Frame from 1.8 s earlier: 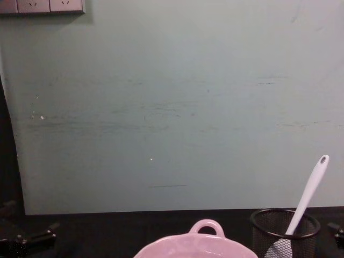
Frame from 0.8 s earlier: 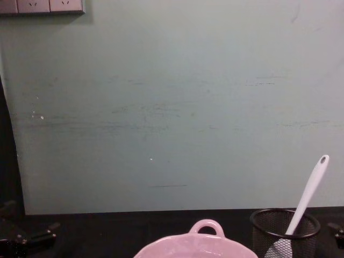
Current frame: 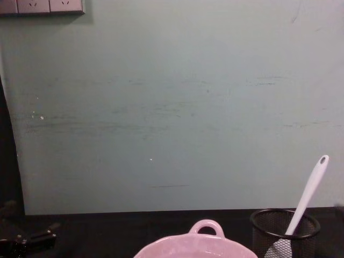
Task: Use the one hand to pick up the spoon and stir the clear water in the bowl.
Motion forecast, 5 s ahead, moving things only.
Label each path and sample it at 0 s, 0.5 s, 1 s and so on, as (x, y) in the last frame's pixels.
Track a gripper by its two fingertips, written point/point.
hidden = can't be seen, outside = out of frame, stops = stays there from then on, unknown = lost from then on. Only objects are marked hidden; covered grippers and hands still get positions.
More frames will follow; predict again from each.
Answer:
white spatula spoon: (297, 216) (297, 216) (297, 216) (297, 213) (295, 199) (293, 185) (289, 166) (280, 139) (279, 132) (279, 132) (223, 139)
robot's right gripper: (339, 213)/outside (317, 166)/outside (296, 161)/(325, 180) (291, 168)/(313, 183) (300, 171)/(308, 176) (300, 153)/(304, 155) (275, 108)/(280, 107) (261, 78)/(265, 78) (260, 77)/(265, 76) (260, 77)/(265, 76) (200, 82)/(205, 82)

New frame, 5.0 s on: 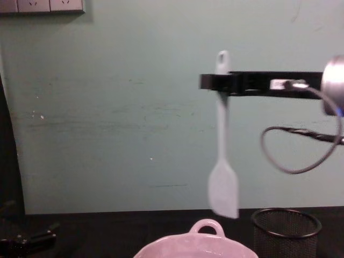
white spatula spoon: (223, 139) (206, 174) (188, 209) (168, 213) (180, 205) (189, 213) (194, 220) (194, 213) (195, 205) (207, 212) (182, 226)
robot's right gripper: (200, 82)/(205, 82) (165, 124)/(170, 123) (165, 158)/(170, 156) (145, 159)/(150, 157) (160, 151)/(165, 150) (190, 158)/(195, 156) (166, 164)/(171, 162) (139, 161)/(144, 159) (170, 152)/(175, 150) (192, 154)/(197, 153) (164, 166)/(169, 164)

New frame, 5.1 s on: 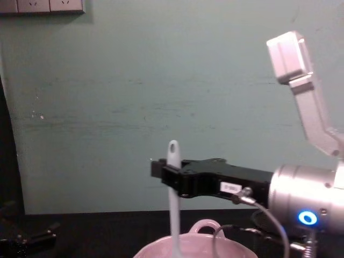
white spatula spoon: (175, 229) (181, 217) (186, 205) (214, 214) (189, 228) (165, 223) (180, 220) (206, 218) (192, 229) (170, 224) (167, 218)
robot's right gripper: (154, 167)/(159, 166) (140, 164)/(145, 162) (169, 151)/(174, 150) (194, 159)/(199, 157) (169, 167)/(174, 165) (141, 166)/(146, 164) (167, 156)/(172, 155) (192, 160)/(196, 159) (172, 171)/(177, 169) (141, 170)/(146, 168) (145, 159)/(150, 158)

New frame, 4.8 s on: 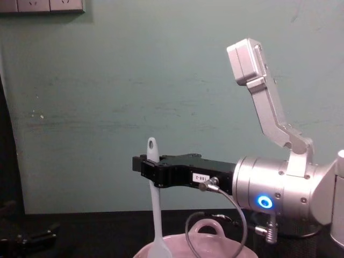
white spatula spoon: (157, 218) (181, 217) (204, 216) (174, 224) (161, 218) (178, 209) (189, 213) (211, 191) (238, 163) (264, 134) (275, 162)
robot's right gripper: (137, 162)/(142, 160) (162, 155)/(167, 154) (183, 161)/(188, 159) (156, 170)/(160, 169) (133, 159)/(138, 158) (160, 155)/(165, 154) (175, 157)/(180, 156) (164, 152)/(169, 151) (185, 88)/(190, 87) (241, 68)/(246, 67) (269, 106)/(274, 105)

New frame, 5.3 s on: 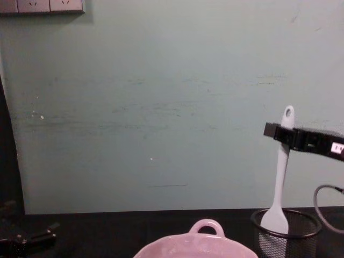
white spatula spoon: (279, 187) (284, 196) (289, 205) (291, 209) (294, 215) (299, 217) stops
robot's right gripper: (269, 128)/(273, 129) (279, 149)/(284, 150) (286, 155)/(290, 157) (289, 160)/(293, 162) (289, 165)/(299, 169) (292, 169)/(316, 180) (307, 183)/(338, 198) (343, 206)/outside (339, 222)/outside (317, 218)/outside (320, 220)/outside

